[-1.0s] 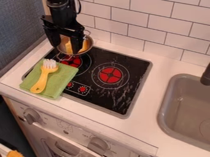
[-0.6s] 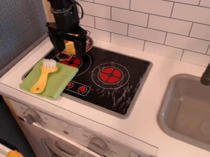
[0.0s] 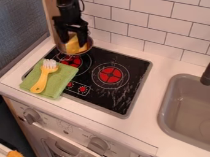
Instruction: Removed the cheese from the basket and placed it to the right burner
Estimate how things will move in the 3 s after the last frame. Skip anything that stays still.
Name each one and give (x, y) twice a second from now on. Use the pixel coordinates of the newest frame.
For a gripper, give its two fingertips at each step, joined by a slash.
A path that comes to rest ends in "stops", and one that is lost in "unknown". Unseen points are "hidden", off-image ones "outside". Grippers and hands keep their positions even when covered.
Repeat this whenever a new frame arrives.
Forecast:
yellow cheese wedge: (75, 45) (75, 45) (75, 36) (94, 37) (124, 55) (125, 59) (126, 61)
black robot gripper: (65, 43)/(81, 47) (69, 47)/(83, 51) (69, 37)/(83, 42) (88, 39)/(102, 45) (118, 58)/(131, 65) (114, 53)/(130, 62) (112, 50)/(130, 61)

